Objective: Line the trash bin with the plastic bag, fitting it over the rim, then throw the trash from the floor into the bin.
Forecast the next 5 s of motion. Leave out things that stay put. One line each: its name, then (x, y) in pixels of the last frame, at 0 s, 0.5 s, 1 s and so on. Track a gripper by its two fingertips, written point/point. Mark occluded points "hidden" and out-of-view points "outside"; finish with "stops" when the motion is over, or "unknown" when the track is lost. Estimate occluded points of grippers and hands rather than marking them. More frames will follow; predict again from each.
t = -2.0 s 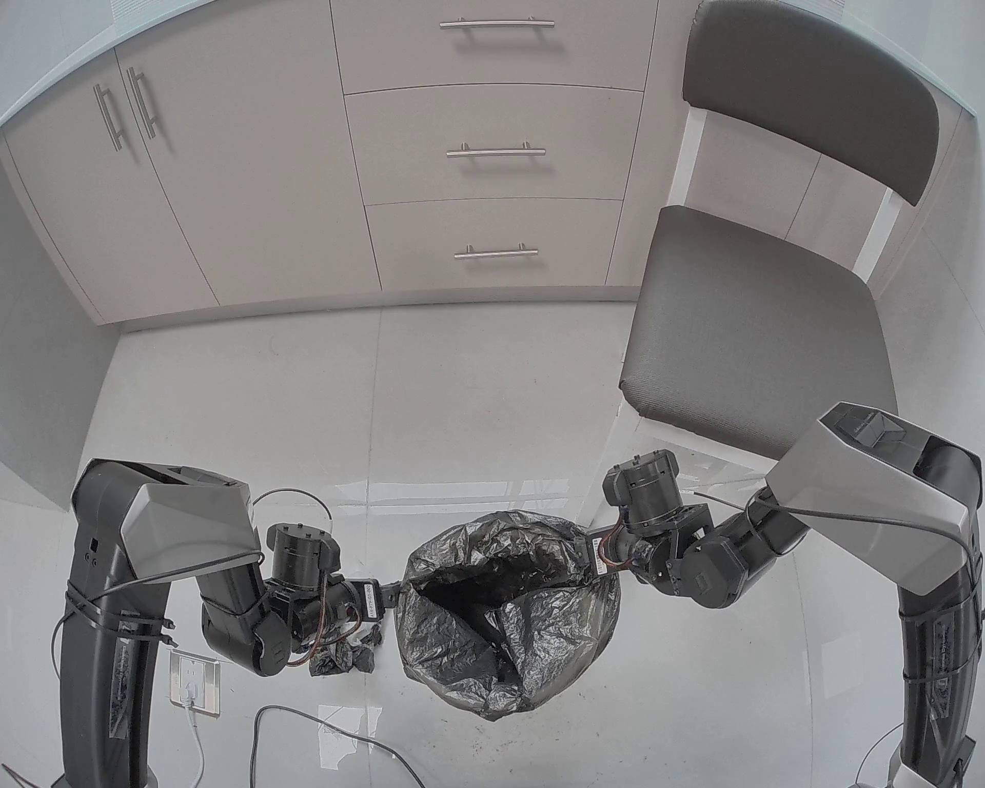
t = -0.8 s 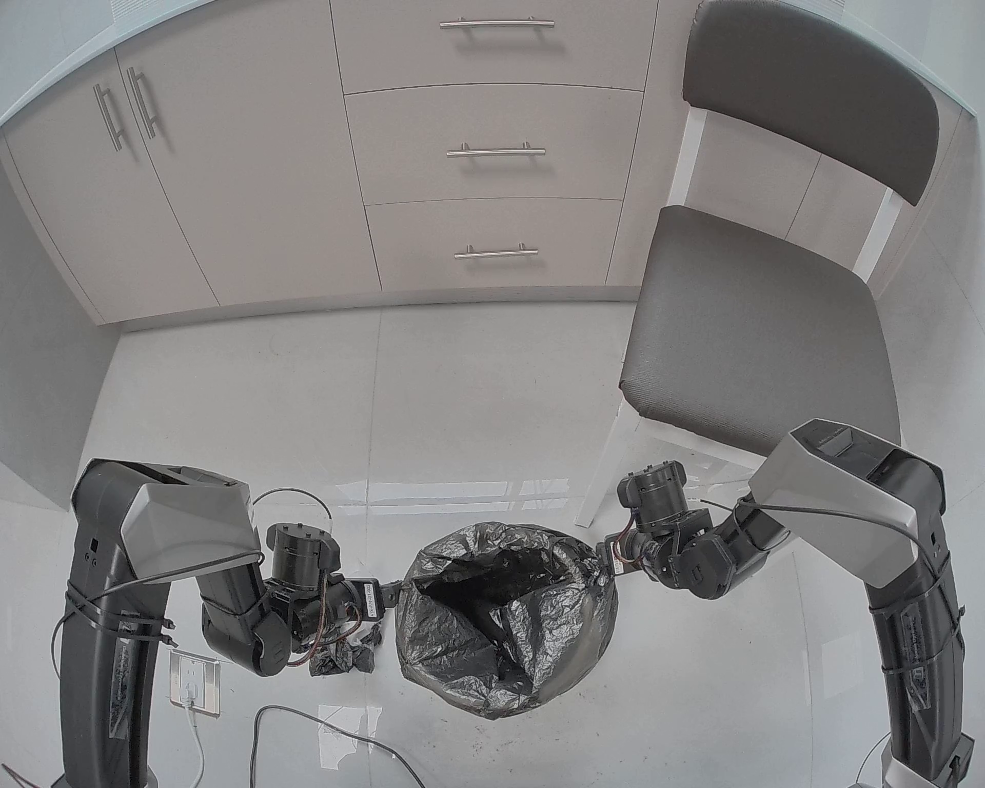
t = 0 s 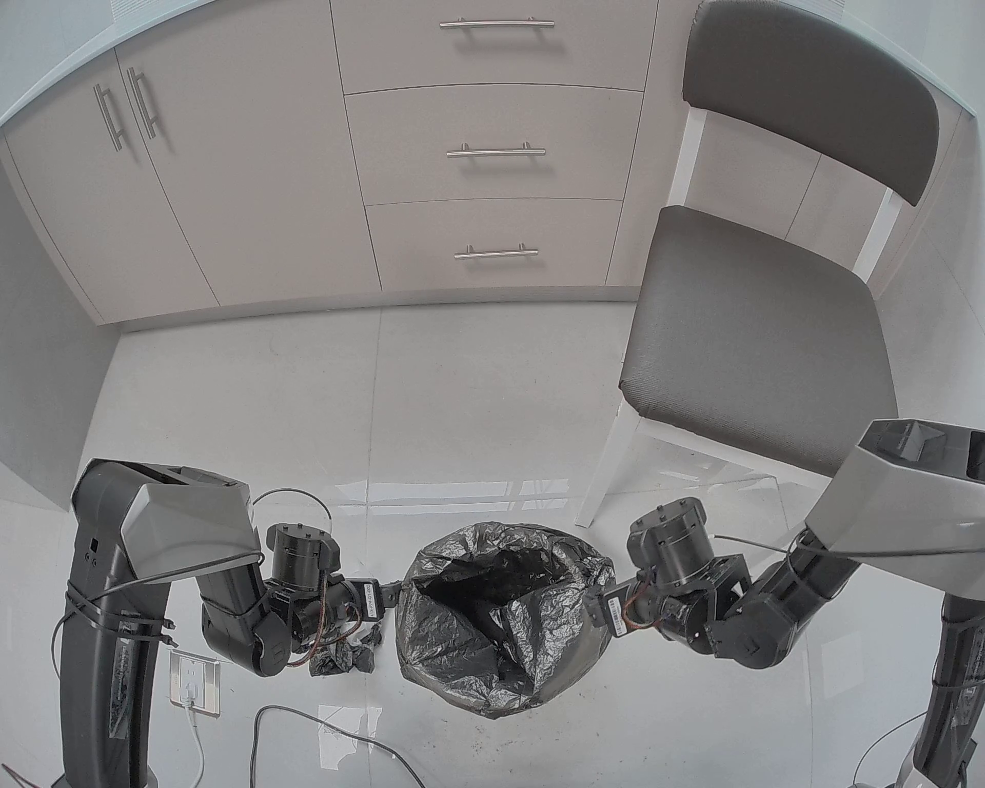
robot's left gripper: (340, 586)/(402, 587) (340, 586)/(402, 587) (340, 586)/(402, 587) (340, 586)/(402, 587) (340, 586)/(402, 587) (340, 585)/(402, 587) (340, 587)/(402, 588) (339, 585)/(401, 584) (339, 588)/(401, 588) (320, 609)/(385, 611) (299, 562)/(362, 570)
robot's right gripper: (589, 595)/(661, 564) (541, 627)/(612, 591) (539, 606)/(608, 576) (566, 610)/(634, 582) (590, 633)/(657, 603) (579, 614)/(651, 584) (574, 575)/(651, 546) (590, 542)/(671, 515) (623, 484)/(706, 469) (717, 372)/(783, 384) (741, 377)/(800, 395)

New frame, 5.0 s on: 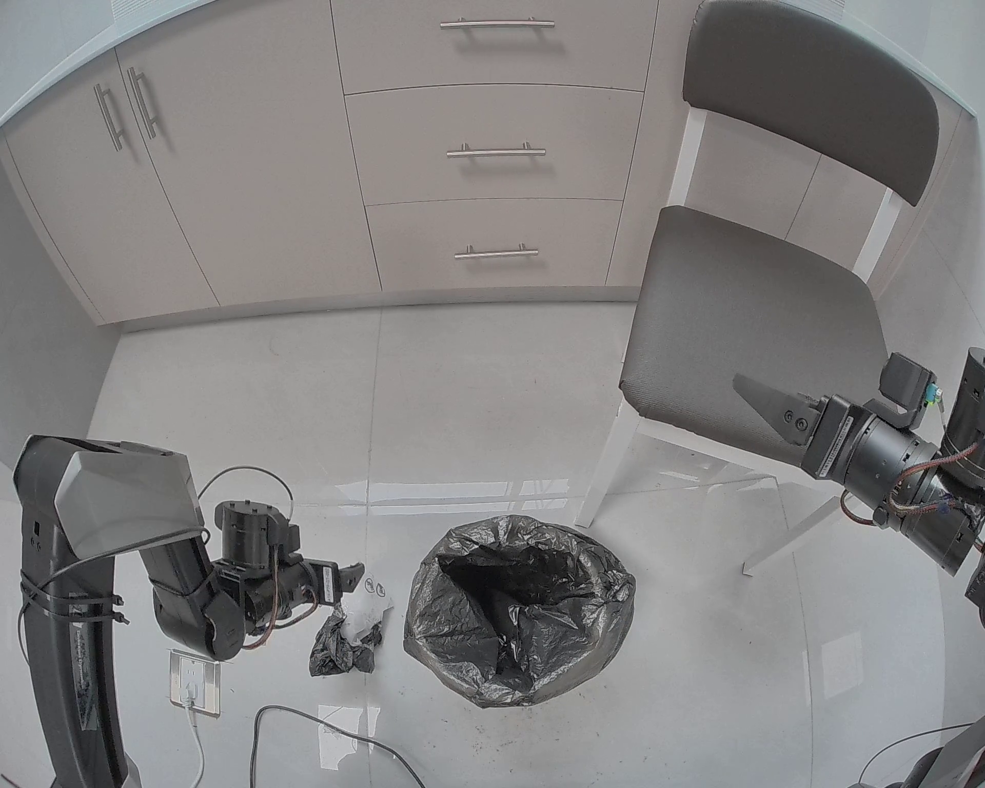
crumpled black and white plastic trash: (351, 625) (351, 625) (351, 625) (351, 625) (354, 631) (360, 641) (362, 646) (360, 643) (345, 623) (320, 541) (337, 498)
robot's left gripper: (299, 562)/(362, 570) (291, 466)/(350, 462) (313, 456)/(369, 447) (342, 551)/(397, 547) (344, 578)/(399, 576) (344, 604)/(398, 603) (347, 610)/(396, 609) (369, 612)/(373, 612) (355, 590)/(359, 590) (314, 504)/(319, 504) (346, 408)/(352, 406)
robot's right gripper: (741, 377)/(800, 395) (733, 390)/(792, 409) (730, 383)/(788, 404) (726, 390)/(785, 409) (725, 392)/(785, 411) (723, 393)/(782, 414) (723, 392)/(782, 414) (724, 389)/(782, 413) (727, 387)/(785, 410) (731, 383)/(788, 407) (744, 369)/(798, 394)

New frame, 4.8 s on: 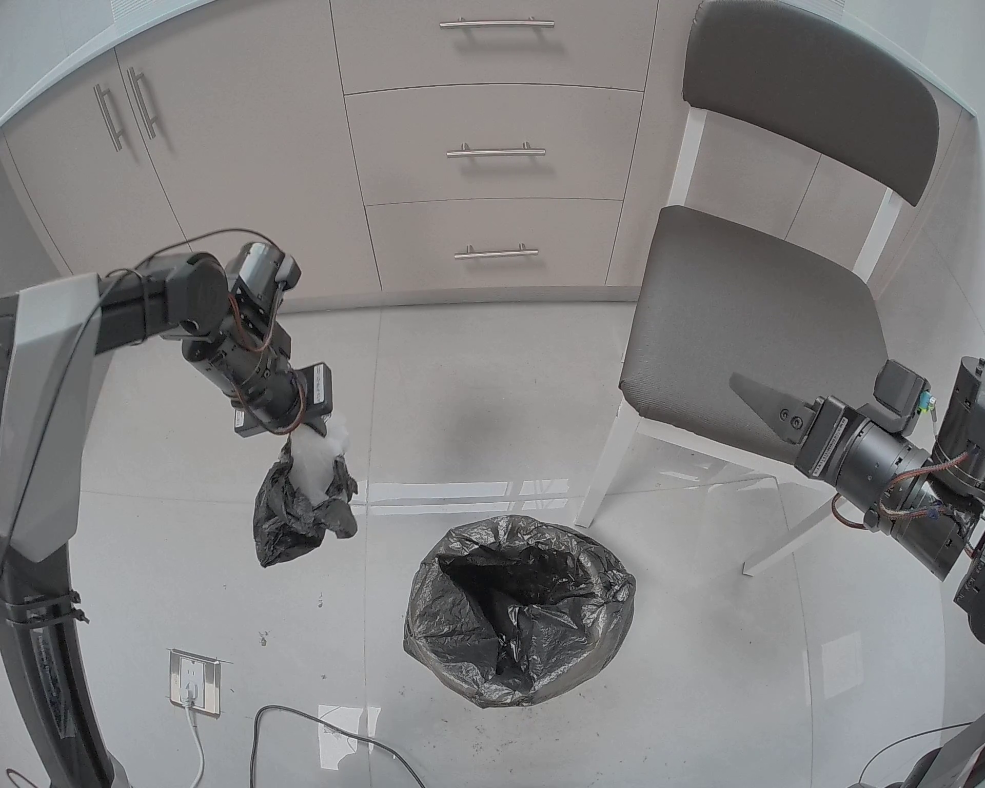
crumpled black and white plastic trash: (305, 491) (386, 508) (467, 526) (491, 580) (493, 616) (495, 629) (501, 631) (492, 623) stops
robot's left gripper: (321, 437)/(326, 435) (418, 386)/(425, 383) (487, 440)/(494, 438) (506, 514)/(513, 513) (506, 554)/(512, 554) (505, 567)/(511, 567) (469, 572)/(551, 563) (460, 549)/(548, 539) (348, 414)/(456, 401) (23, 242)/(112, 191) outside
robot's right gripper: (738, 375)/(793, 400) (752, 361)/(805, 389) (757, 357)/(808, 385) (761, 355)/(812, 383) (762, 354)/(813, 382) (763, 353)/(814, 381) (764, 352)/(815, 380) (765, 351)/(815, 380) (759, 358)/(810, 385) (754, 364)/(807, 386) (748, 374)/(803, 393)

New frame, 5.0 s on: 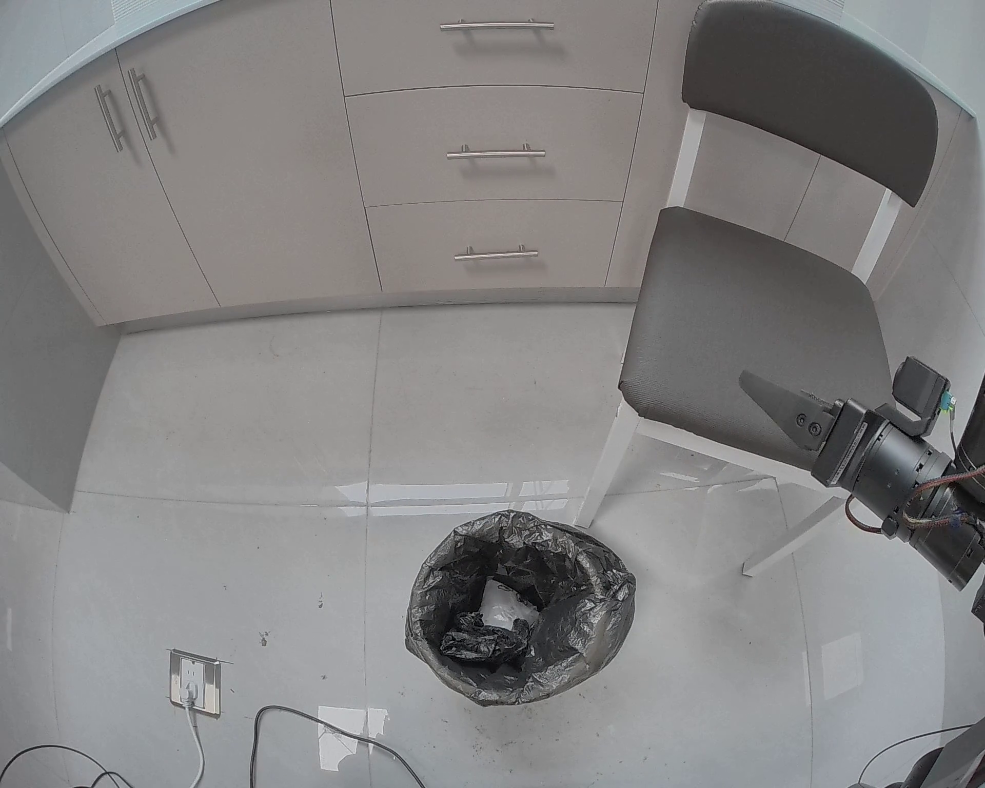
robot's left gripper: outside outside outside/(22, 692) outside/(44, 651) (19, 658)/(81, 675) stops
robot's right gripper: (748, 374)/(803, 393) (733, 391)/(791, 407) (709, 419)/(772, 429) (676, 427)/(749, 421) (481, 516)/(582, 467) (468, 552)/(474, 549) (445, 540)/(449, 539) (486, 546)/(490, 544) (491, 538)/(495, 537) (513, 552)/(516, 551) (507, 572)/(511, 570)

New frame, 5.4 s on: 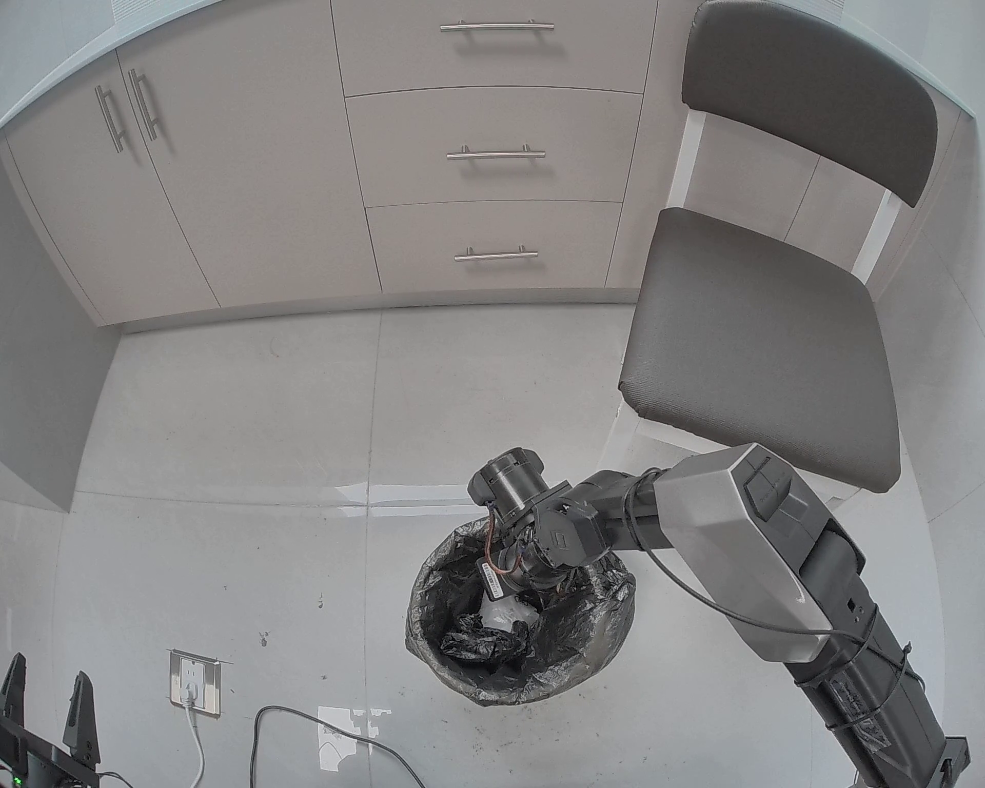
black plastic bin liner: (519, 608) (519, 608) (528, 617) (567, 661) (580, 686) (569, 673) (558, 660) (542, 651) (523, 647) stops
round trash bin: (514, 613) (514, 613) (524, 621) (564, 661) (577, 686) (567, 673) (558, 660) (542, 652) (523, 647) stops
crumpled black and white plastic trash: (491, 625) (491, 627) (500, 639) (536, 681) (551, 700) (543, 682) (536, 664) (522, 646) (509, 629) stops
robot's right gripper: (508, 575)/(512, 574) (510, 599)/(513, 597) (536, 651)/(539, 649) (583, 721)/(586, 720) (592, 738)/(595, 736) (568, 718)/(571, 717) (542, 686)/(544, 685) (512, 661)/(515, 660) (489, 636)/(492, 634) (485, 635)/(488, 633) (504, 630)/(507, 628)

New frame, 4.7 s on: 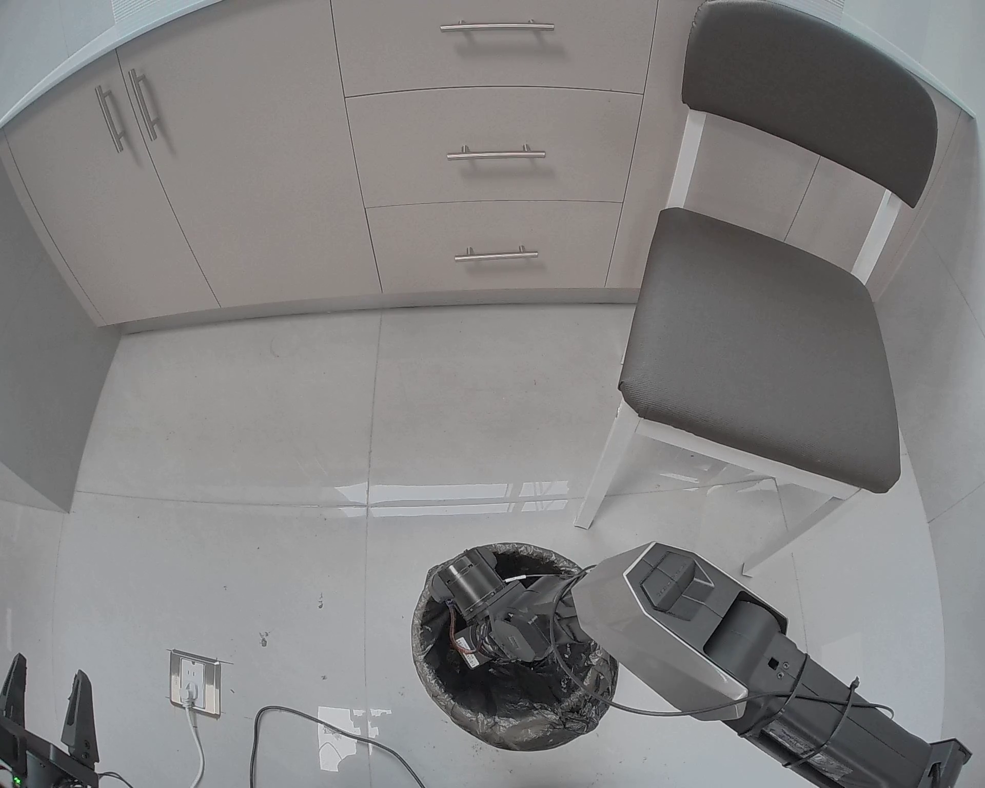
robot's left gripper: (27, 660)/(85, 675) (27, 660)/(85, 675) (27, 660)/(86, 676) (36, 661)/(98, 685) (44, 661)/(108, 692) (42, 661)/(107, 691) (52, 662)/(122, 704) (25, 653)/(95, 683) (41, 652)/(115, 697) stops
robot's right gripper: (487, 632)/(490, 630) (504, 606)/(507, 604) (525, 541)/(529, 539) (614, 441)/(618, 439) (739, 332)/(744, 330) (903, 278)/(906, 276) outside outside stops

